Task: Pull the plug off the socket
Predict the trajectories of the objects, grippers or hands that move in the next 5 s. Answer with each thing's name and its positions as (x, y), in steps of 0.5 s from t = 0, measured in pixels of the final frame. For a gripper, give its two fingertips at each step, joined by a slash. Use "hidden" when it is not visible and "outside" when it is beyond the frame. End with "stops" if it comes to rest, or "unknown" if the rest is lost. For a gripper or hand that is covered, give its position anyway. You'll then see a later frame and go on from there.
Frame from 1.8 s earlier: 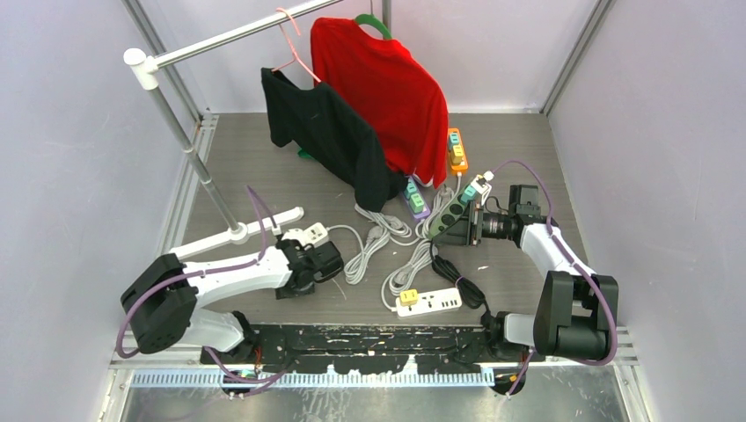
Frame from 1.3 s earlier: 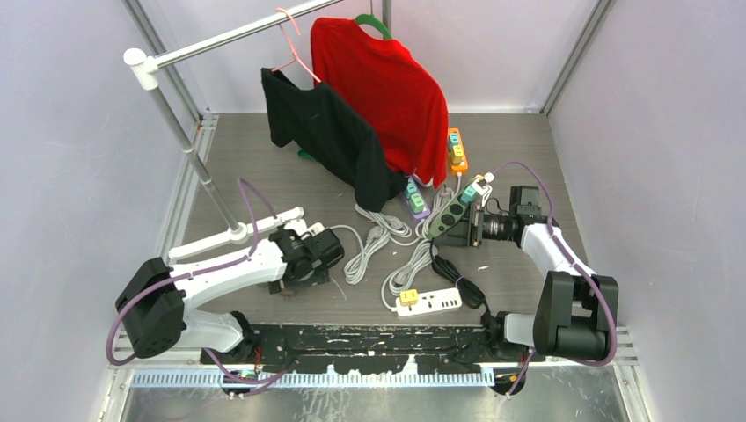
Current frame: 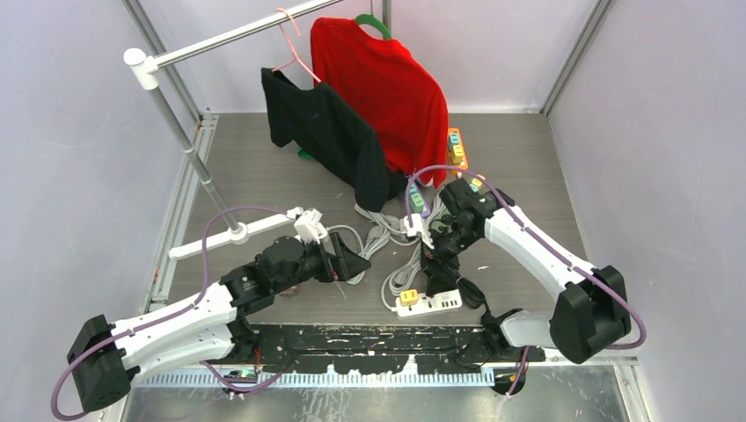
robot's left gripper: (348, 263)/(369, 262) (357, 266)/(377, 276) (363, 273)/(386, 300) (343, 265)/(368, 290) (352, 274)/(373, 302) (380, 283)/(395, 315) (389, 282)/(402, 315) (395, 286)/(405, 310) (398, 291)/(405, 308) stops
robot's right gripper: (426, 294)/(421, 264) (420, 299)/(418, 268) (429, 304)/(421, 266) (409, 310)/(406, 279) (404, 303)/(402, 291) (407, 296)/(405, 285) (402, 290)/(400, 279) (402, 294)/(399, 283) (404, 296)/(401, 284) stops

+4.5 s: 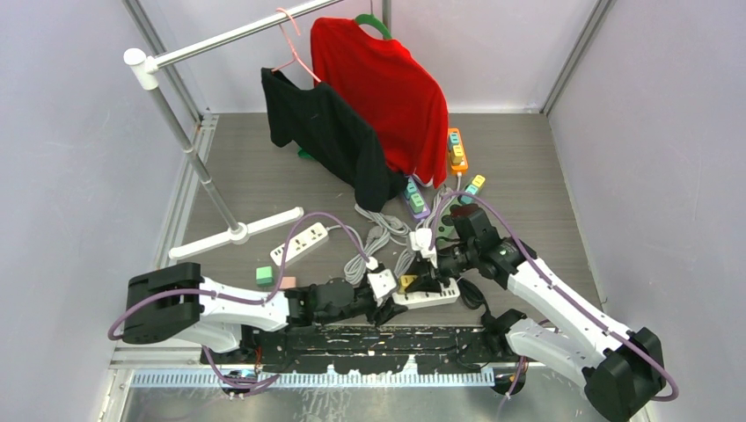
yellow plug adapter: (409, 283) (412, 285) (415, 284) (419, 284) (421, 281) (422, 280) (422, 272) (423, 252) (422, 245) (418, 243) (416, 242)
robot's left gripper: (398, 288)/(406, 305) (400, 291)/(408, 308) (404, 290)/(412, 307) (407, 291)/(414, 308) (410, 288)/(418, 305) (410, 288)/(418, 304) (398, 299)/(405, 315) (388, 288)/(403, 315) (383, 266)/(406, 290) (379, 242)/(407, 255) (403, 239)/(430, 260)
robot's right gripper: (405, 288)/(404, 276) (407, 290)/(405, 278) (412, 291)/(410, 280) (416, 290)/(415, 279) (420, 289)/(419, 278) (419, 285)/(418, 274) (419, 280)/(417, 268) (424, 254)/(428, 245) (420, 243)/(424, 240) stops

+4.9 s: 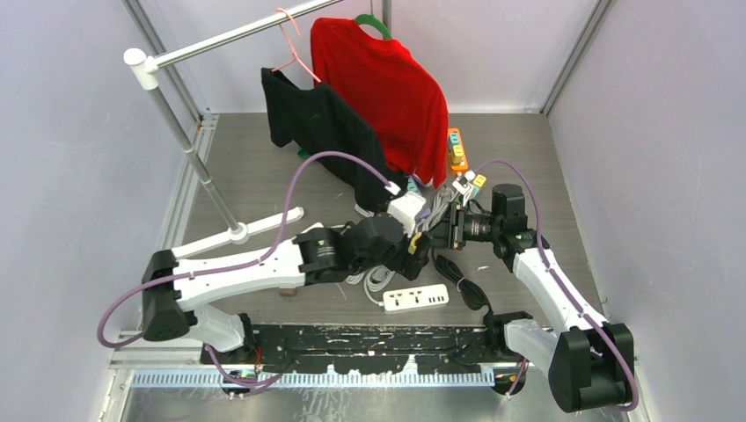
yellow plug adapter: (416, 242) hidden hidden hidden hidden hidden hidden hidden (286, 277) stops
robot's left gripper: (400, 239)/(427, 259) (402, 240)/(423, 261) (413, 241)/(423, 251) (382, 253)/(394, 262) (308, 276)/(323, 278) (287, 278)/(302, 276) (279, 278)/(294, 275) (274, 283)/(296, 279) (276, 270)/(306, 265) (299, 252)/(330, 249) (317, 259)/(343, 254)
robot's right gripper: (416, 241)/(419, 241) (416, 242)/(419, 242) (416, 242)/(419, 242) (414, 242)/(423, 242) (417, 241)/(427, 241) (418, 243)/(429, 243) (418, 242)/(429, 243) (418, 243)/(429, 243) (418, 243)/(429, 243) (421, 253)/(434, 245) (427, 297)/(425, 265)

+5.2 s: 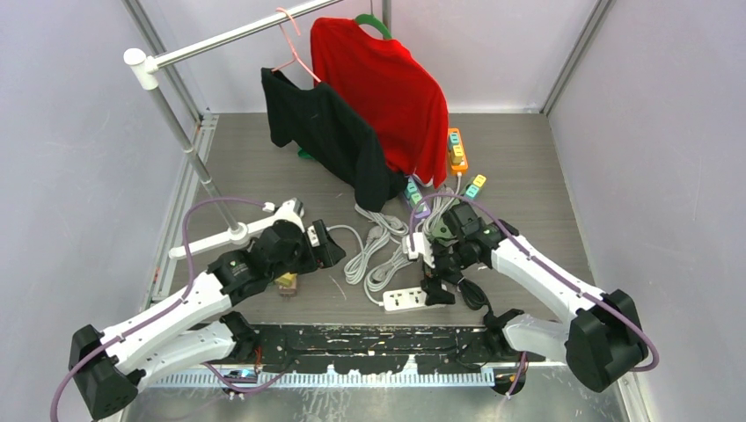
white power strip with USB ports: (416, 297) (416, 298) (415, 271) (414, 243) (421, 213) (463, 177) (505, 141) (533, 142) (529, 194) (526, 208) (527, 205)
robot's left gripper: (317, 258)/(343, 251) (315, 261)/(340, 254) (315, 263)/(340, 255) (314, 263)/(339, 255) (314, 265)/(339, 256) (313, 266)/(336, 258) (313, 267)/(337, 259) (314, 270)/(337, 262) (318, 269)/(341, 260) (326, 270)/(349, 262) (351, 263)/(370, 257)
robot's right gripper: (426, 302)/(423, 270) (426, 310)/(423, 281) (426, 306)/(424, 288) (419, 264)/(423, 250) (428, 219)/(433, 208) (456, 185)/(468, 170) (501, 152)/(522, 144) (541, 131)/(563, 129) (517, 210)/(535, 211) (518, 215)/(542, 217) (503, 198)/(527, 195)

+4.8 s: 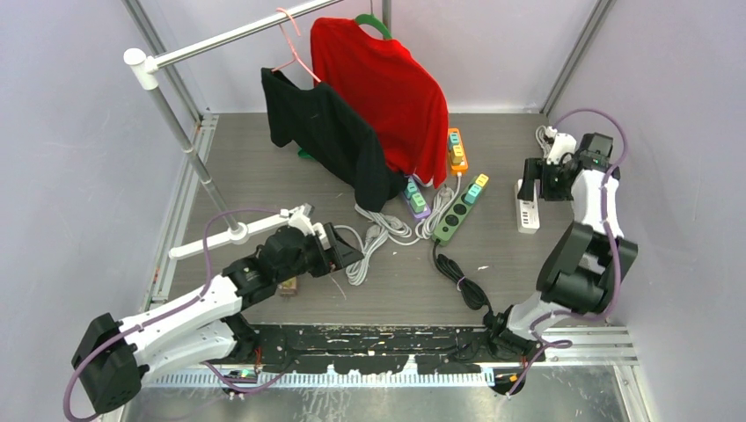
green power strip: (460, 210) (460, 210) (460, 210) (460, 210) (441, 231) (419, 251) (408, 259) (408, 259) (408, 259) (406, 261) (407, 268)
robot's left gripper: (342, 261)/(361, 254) (383, 264)/(402, 264) (419, 261)/(428, 260) (439, 252)/(442, 251) (422, 260)/(423, 261) (366, 281)/(366, 282) (347, 278)/(364, 288) (352, 250)/(374, 267) (381, 246)/(401, 270) (389, 251)/(407, 272) (390, 263)/(399, 275)
robot's right gripper: (518, 197)/(545, 196) (470, 228)/(483, 229) (471, 226)/(483, 229) (471, 229)/(484, 230) (472, 235)/(485, 234) (473, 258)/(485, 240) (478, 270)/(483, 240) (463, 280)/(470, 254) (462, 274)/(469, 252) (463, 272)/(470, 251) (466, 270)/(472, 246)

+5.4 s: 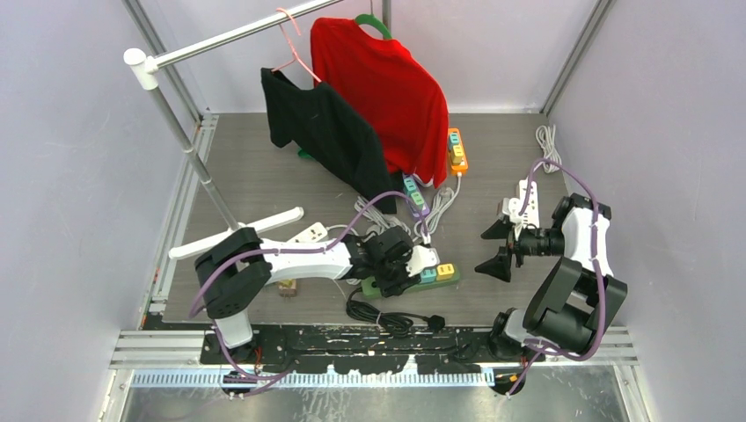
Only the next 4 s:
robot's left gripper: (397, 278)/(401, 293) (403, 275)/(408, 294) (405, 265)/(415, 287) (417, 261)/(427, 283) (426, 270)/(433, 291) (434, 276)/(436, 283) stops
robot's right gripper: (475, 268)/(480, 237) (458, 285)/(454, 258) (453, 285)/(449, 266) (448, 281)/(446, 270) (448, 281)/(445, 271) (447, 281)/(445, 270) (450, 280)/(449, 270) (448, 280)/(446, 270) (451, 287)/(449, 277)

